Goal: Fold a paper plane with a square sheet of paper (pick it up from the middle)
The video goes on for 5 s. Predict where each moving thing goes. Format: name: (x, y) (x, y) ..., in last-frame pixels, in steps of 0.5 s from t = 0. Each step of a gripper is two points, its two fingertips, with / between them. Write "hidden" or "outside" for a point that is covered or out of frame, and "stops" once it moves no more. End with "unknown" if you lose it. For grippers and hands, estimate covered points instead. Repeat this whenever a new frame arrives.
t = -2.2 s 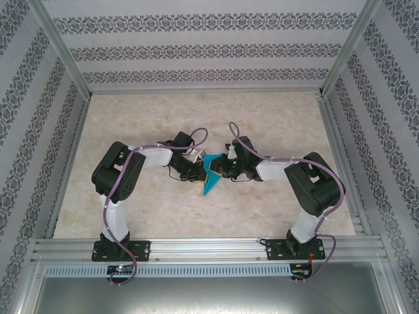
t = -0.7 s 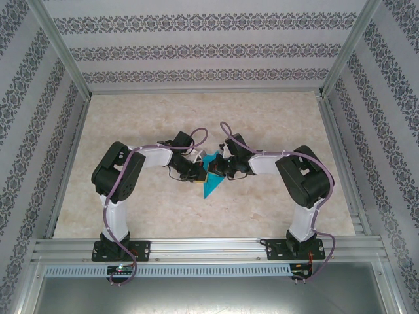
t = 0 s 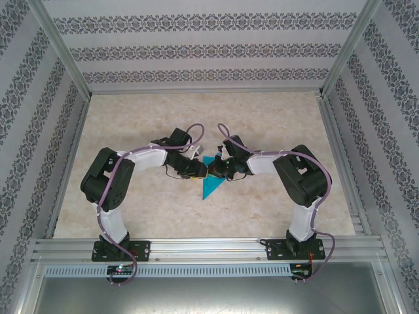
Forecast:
robot's left gripper: (202, 177)/(207, 177) (202, 183)/(207, 183) (205, 185)/(207, 185) (205, 185)/(206, 185) (205, 186)/(206, 186) (205, 186)/(206, 186) (205, 186)/(206, 185) (201, 184)/(206, 184) (198, 179)/(205, 179) (198, 175)/(205, 175) (199, 179)/(206, 179)
robot's right gripper: (208, 173)/(208, 173) (208, 173)/(208, 173) (207, 173)/(208, 173) (206, 169)/(209, 171) (212, 164)/(214, 165) (210, 162)/(212, 163) stops

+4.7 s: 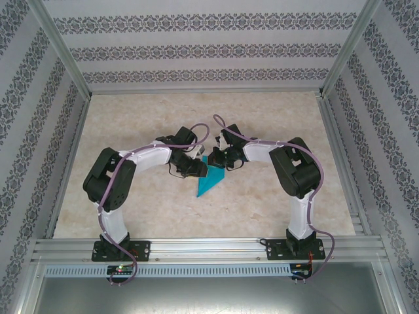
robot's left gripper: (198, 176)/(205, 176) (199, 179)/(206, 180) (203, 180)/(207, 180) (204, 182)/(206, 181) (205, 182)/(206, 182) (205, 182)/(206, 182) (204, 181)/(208, 180) (202, 175)/(208, 175) (204, 179)/(207, 179) (203, 184)/(205, 184) (204, 185)/(206, 185)
robot's right gripper: (208, 165)/(209, 165) (209, 165)/(209, 165) (209, 165)/(209, 165) (211, 167)/(212, 167) (216, 166)/(217, 167) (211, 170)/(212, 170) stops

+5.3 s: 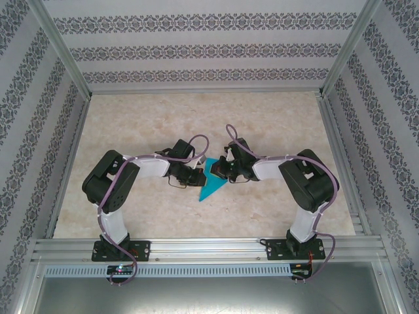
robot's left gripper: (204, 185)/(205, 185) (204, 185)/(205, 185) (202, 186)/(204, 186) (200, 190)/(202, 191) (201, 189)/(203, 189) (204, 194)/(206, 194) (205, 195)/(207, 195) (208, 187)/(210, 187) (211, 191)/(213, 191) (213, 196)/(215, 196) (214, 198)/(216, 198)

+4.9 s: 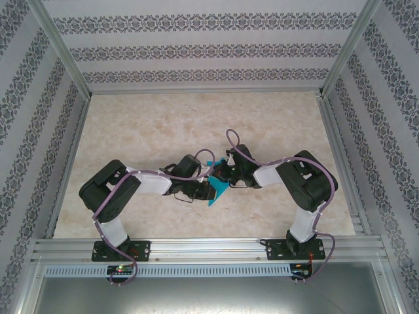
robot's left gripper: (214, 197)/(216, 198) (215, 201)/(217, 202) (215, 205)/(217, 205) (216, 212)/(218, 212) (216, 212)/(218, 213) (216, 195)/(219, 195) (216, 197)/(217, 198) stops
robot's right gripper: (212, 174)/(212, 174) (213, 174)/(213, 174) (213, 176)/(213, 176) (213, 176)/(213, 176) (213, 176)/(213, 176) (213, 175)/(213, 175) (214, 175)/(214, 175) (218, 170)/(218, 170) (223, 161)/(223, 161) (232, 153)/(232, 153) (232, 159)/(232, 159)

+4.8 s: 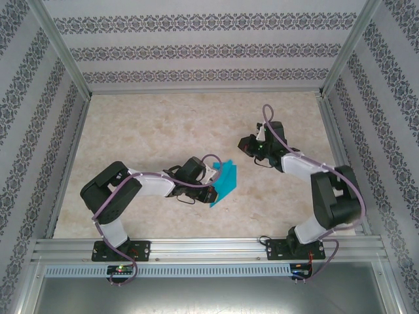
robot's left gripper: (216, 199)/(217, 199) (219, 197)/(221, 197) (219, 183)/(223, 184) (216, 183)/(220, 185) (215, 174)/(223, 178) (212, 177)/(220, 180) (219, 183)/(219, 183) (217, 181)/(218, 181) (216, 177)/(216, 177) (213, 177)/(213, 177) (211, 177)/(214, 176)
robot's right gripper: (238, 145)/(238, 145) (224, 170)/(224, 170) (224, 172)/(224, 172) (225, 172)/(225, 172) (227, 171)/(231, 173) (228, 170)/(233, 174) (231, 172)/(236, 176) (226, 170)/(231, 176) (220, 166)/(225, 171) (215, 166)/(218, 171) (215, 167)/(216, 168)

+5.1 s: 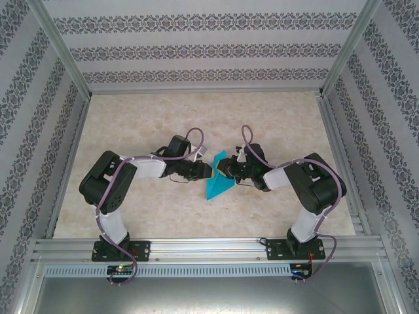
teal folded paper: (219, 174) (217, 170) (216, 163) (215, 158) (215, 155) (216, 155) (218, 157) (217, 157) (204, 152) (181, 145) (201, 163)
robot's left gripper: (210, 177)/(214, 176) (206, 170)/(214, 168) (196, 176)/(207, 172) (203, 176)/(212, 169) (205, 175)/(213, 169) (208, 174)/(215, 168) (210, 170)/(213, 167) (210, 169)/(212, 168) (198, 165)/(200, 165) (172, 161)/(174, 161) (189, 174)/(190, 177)
robot's right gripper: (215, 167)/(216, 168) (215, 162)/(215, 163) (214, 155)/(215, 155) (214, 149)/(214, 150) (214, 145)/(214, 145) (215, 145)/(215, 146) (217, 149)/(217, 149) (217, 149)/(218, 151) (225, 148)/(228, 153) (231, 150)/(238, 156) (236, 148)/(242, 155)

